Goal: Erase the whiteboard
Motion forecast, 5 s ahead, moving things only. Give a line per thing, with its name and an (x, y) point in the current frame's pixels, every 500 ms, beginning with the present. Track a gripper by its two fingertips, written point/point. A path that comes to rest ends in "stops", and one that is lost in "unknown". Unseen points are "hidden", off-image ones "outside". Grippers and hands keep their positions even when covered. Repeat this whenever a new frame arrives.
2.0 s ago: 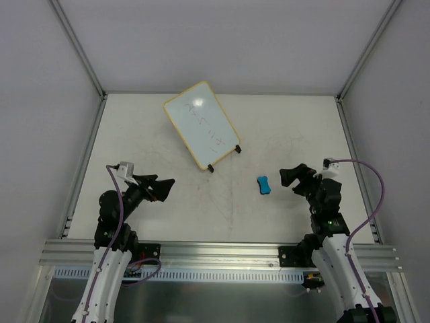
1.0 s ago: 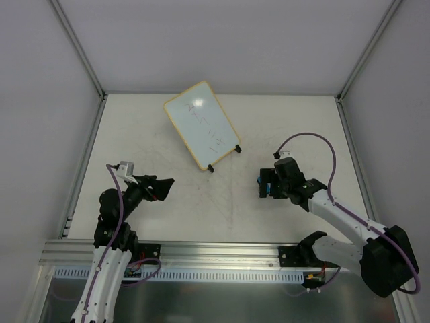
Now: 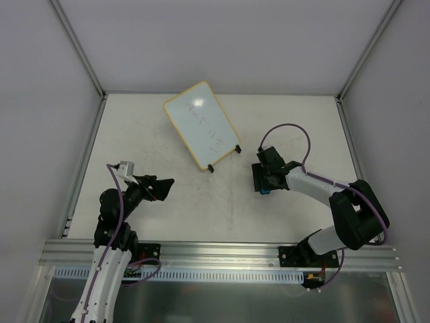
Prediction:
blue eraser: (264, 185) (264, 185) (263, 183) (250, 159) (238, 142) (230, 136) (229, 134) (229, 136) (229, 138) (228, 137) (227, 141)
left gripper: (157, 176)/(175, 180) (157, 176)/(175, 180) (158, 176)/(175, 179) (166, 168)/(179, 169) (177, 155)/(185, 156) (184, 146)/(190, 147) (186, 141)/(191, 143) (187, 141)/(191, 143) stops
right gripper: (257, 190)/(270, 188) (258, 189)/(270, 187) (258, 186)/(268, 185) (248, 165)/(255, 159) (236, 149)/(242, 141) (229, 143)/(235, 136) (227, 140)/(233, 134) (227, 142)/(234, 135) (227, 143)/(233, 137) (226, 143)/(233, 137) (225, 146)/(231, 140)

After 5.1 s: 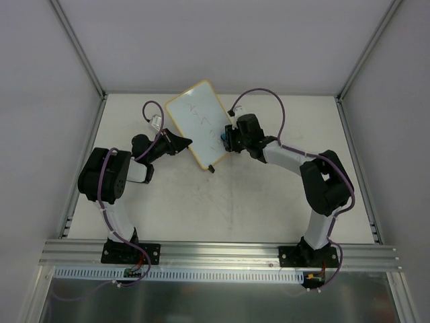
blue eraser: (226, 142) (227, 141) (222, 138) (214, 141) (206, 146) (218, 147) (225, 147) (220, 150) (213, 152) (200, 142) (218, 130)
right gripper: (224, 147)/(231, 141) (225, 147)/(232, 140) (220, 144)/(227, 138) (212, 147)/(219, 140) (204, 152)/(211, 145) (216, 152)/(223, 146) (223, 151)/(230, 147) (217, 154)/(225, 149) (210, 156)/(218, 151) (198, 146)/(205, 140) (216, 134)/(223, 129)

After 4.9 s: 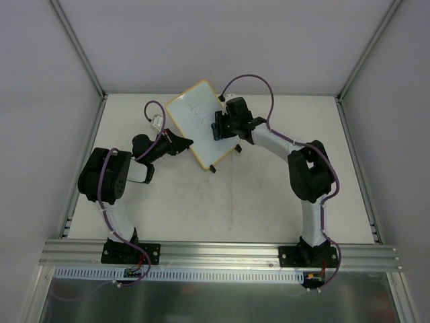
blue eraser: (216, 131) (225, 126) (209, 127) (200, 132) (211, 117) (216, 115) (194, 122) (184, 113) (193, 112) (204, 111) (200, 117)
right gripper: (214, 135)/(221, 130) (222, 129)/(230, 124) (206, 131)/(214, 125) (198, 135)/(205, 130) (208, 120)/(216, 115) (213, 118)/(220, 113) (191, 126)/(199, 120) (182, 117)/(189, 111) (191, 116)/(198, 110) (201, 114)/(209, 109) (197, 120)/(204, 115)

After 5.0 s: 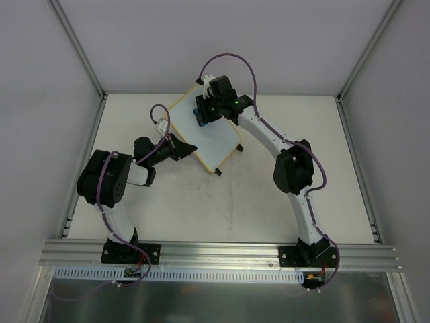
blue eraser: (200, 117) (197, 130) (208, 138) (227, 145) (245, 155) (261, 177) (261, 183) stops
left gripper: (196, 147)/(198, 149) (196, 147)/(198, 149) (196, 147)/(198, 149) (196, 147)/(198, 149) (197, 146)/(200, 148) (197, 145)/(199, 147) (198, 147)/(200, 149) (198, 148)/(200, 150) (197, 150)/(200, 154) (188, 152)/(194, 157) (174, 152)/(186, 160)
right gripper: (197, 120)/(204, 115) (194, 133)/(201, 128) (205, 141)/(213, 136) (224, 147)/(232, 143) (242, 159)/(250, 155) (257, 181)/(266, 179) (256, 186)/(267, 185) (255, 188)/(267, 186) (254, 188)/(268, 186) (254, 190)/(270, 188) (258, 194)/(273, 192)

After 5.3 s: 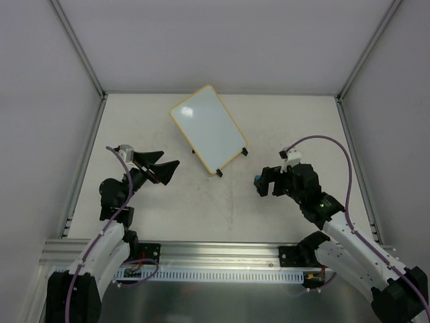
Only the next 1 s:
left gripper: (165, 152)/(180, 161) (158, 171)/(175, 177) (157, 176)/(175, 180)
right gripper: (261, 196)/(275, 195) (264, 207)/(277, 207) (265, 207)/(277, 207)

